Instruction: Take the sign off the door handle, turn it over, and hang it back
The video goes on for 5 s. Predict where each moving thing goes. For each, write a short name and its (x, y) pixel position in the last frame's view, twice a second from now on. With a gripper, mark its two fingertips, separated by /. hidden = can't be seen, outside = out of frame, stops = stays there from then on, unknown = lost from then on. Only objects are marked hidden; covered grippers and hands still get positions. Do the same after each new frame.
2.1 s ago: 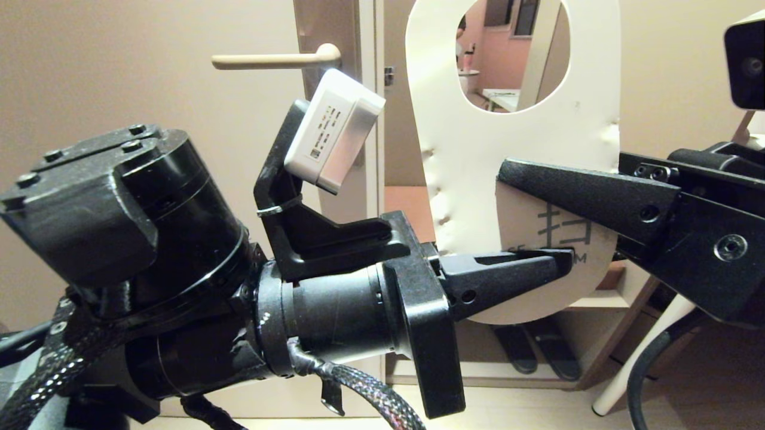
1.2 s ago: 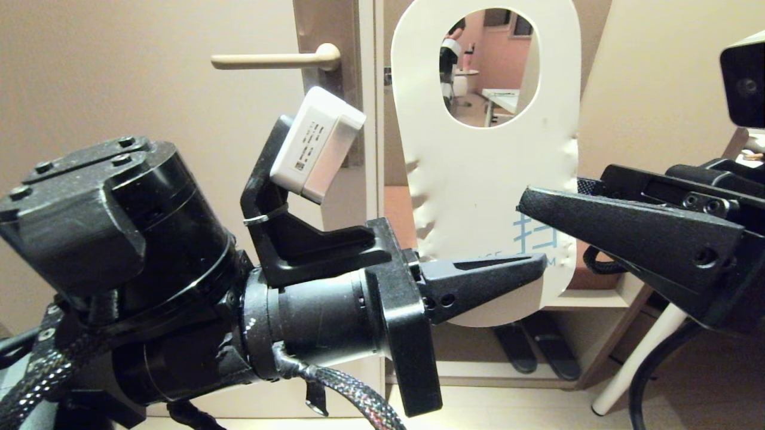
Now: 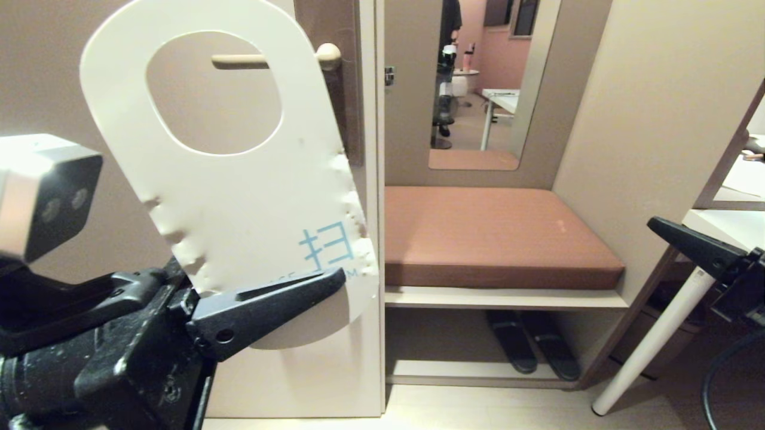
white and blue door sign: (231, 171) (149, 223) (117, 274) (101, 303) (91, 301) (81, 297) (76, 280) (85, 227) (93, 175) (128, 136) (167, 116)
robot's left gripper: (340, 274)/(341, 276) (268, 315)/(269, 318) (242, 358)/(242, 362) (227, 380)/(227, 384) (213, 399)/(213, 403) (203, 392)/(203, 396) (184, 334)/(185, 336) (159, 302)/(161, 303) (160, 240)/(162, 240) (184, 183)/(186, 183) (209, 171)/(210, 172)
robot's right gripper: (649, 219)/(650, 219) (708, 313)/(709, 313) (758, 394)/(760, 394) outside outside outside outside stops

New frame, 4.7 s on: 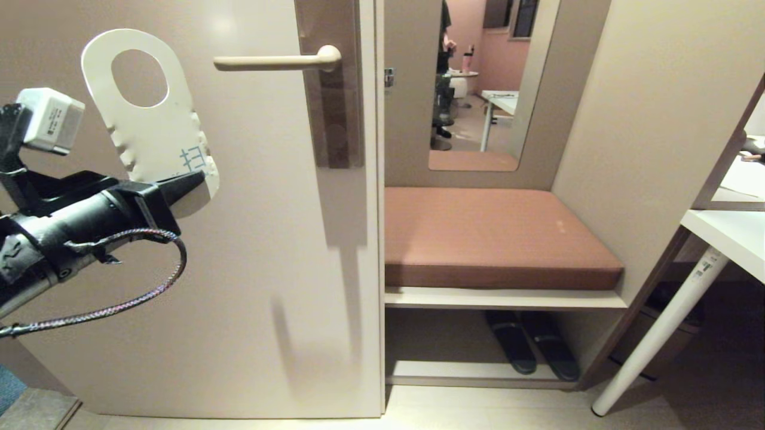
white and blue door sign: (151, 123) (182, 111) (197, 108) (205, 106) (217, 102) (235, 99) (255, 104) (274, 114) (282, 116) (295, 114) (296, 115)
robot's left gripper: (196, 177)/(198, 177) (217, 160)/(218, 160) (227, 152)/(229, 152) (234, 151)/(235, 151) (243, 148)/(245, 148) (262, 147)/(264, 147) (276, 153)/(278, 153) (291, 161)/(293, 161) (302, 165)/(304, 166) (312, 161)/(314, 162) (303, 160)/(329, 167)

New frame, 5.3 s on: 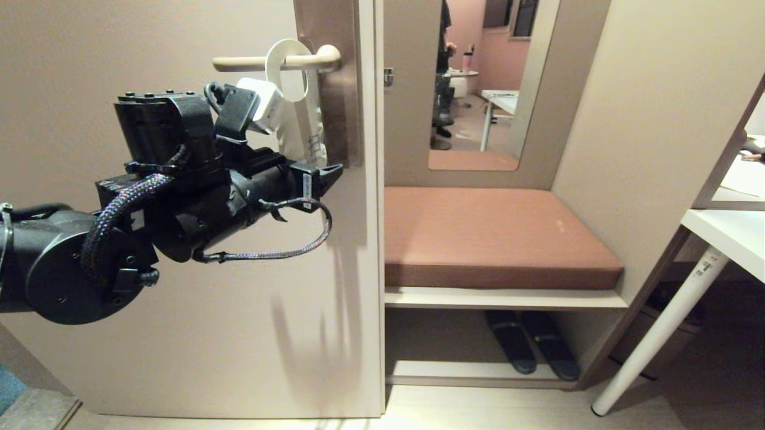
robot's left gripper: (295, 157)/(339, 169) (272, 168)/(330, 186) (230, 175)/(299, 194) (209, 165)/(281, 183) (211, 153)/(282, 167) (220, 149)/(289, 162) (247, 155)/(260, 157) (251, 152)/(252, 152) (254, 140)/(256, 140) (269, 128)/(270, 128) (295, 133)/(296, 133)

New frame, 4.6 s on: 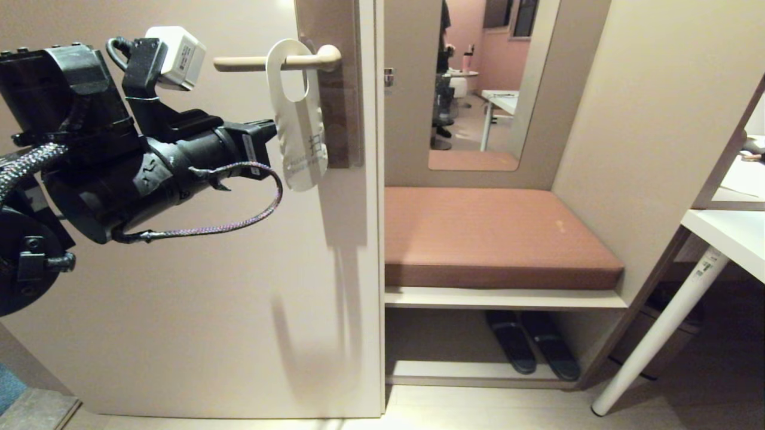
white and blue door sign: (296, 115) (303, 115) (312, 115) (319, 113) (326, 113) stops
robot's left gripper: (273, 128)/(275, 128) (298, 134)/(300, 134) (309, 123)/(310, 123) (314, 123)/(316, 123) (328, 112)/(329, 112) (335, 111)/(337, 111) (338, 111)/(339, 111) (337, 112)/(339, 112) (331, 111)/(332, 111) (308, 126)/(309, 126) (249, 173)/(250, 174)

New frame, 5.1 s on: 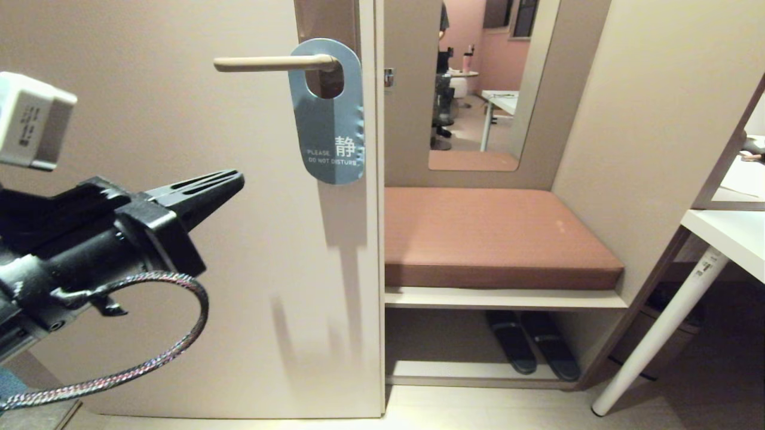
robot's left gripper: (237, 179)/(239, 180) (142, 242)/(143, 243) (96, 300)/(98, 300) (72, 383)/(74, 384) outside outside outside stops

